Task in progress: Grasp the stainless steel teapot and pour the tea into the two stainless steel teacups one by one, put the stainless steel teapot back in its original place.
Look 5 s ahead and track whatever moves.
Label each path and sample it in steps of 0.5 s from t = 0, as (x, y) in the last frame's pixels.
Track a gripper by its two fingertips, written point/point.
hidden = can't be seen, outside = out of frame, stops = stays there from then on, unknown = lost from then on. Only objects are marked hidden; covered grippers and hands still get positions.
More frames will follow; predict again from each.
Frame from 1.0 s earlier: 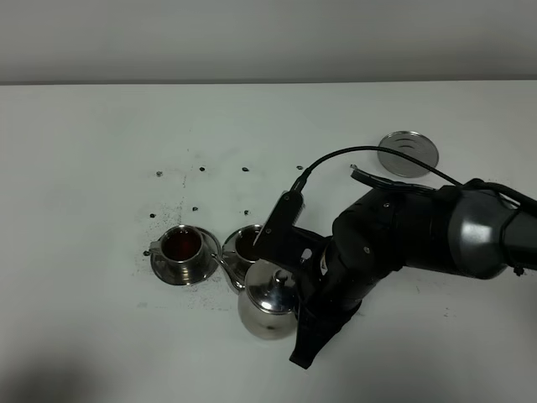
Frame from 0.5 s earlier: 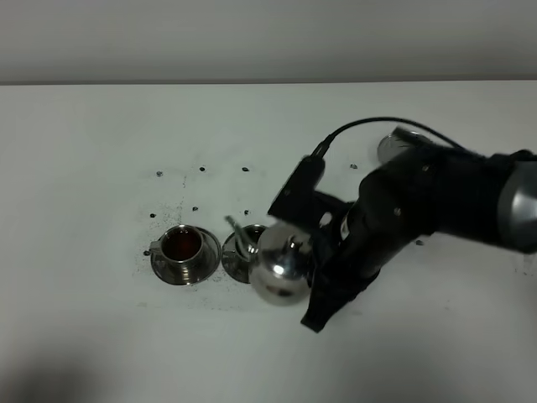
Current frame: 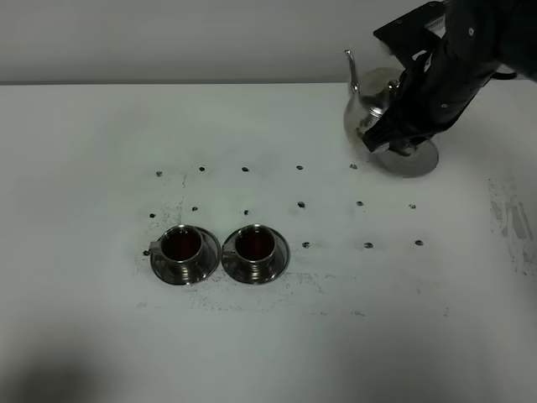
stainless steel teapot: (379, 109) (399, 125) (408, 133) stops
black robot gripper: (399, 144)/(409, 140) (415, 151)/(426, 147) (422, 151)/(435, 146) (422, 145)/(438, 139) (421, 140)/(440, 132) outside outside outside outside outside outside

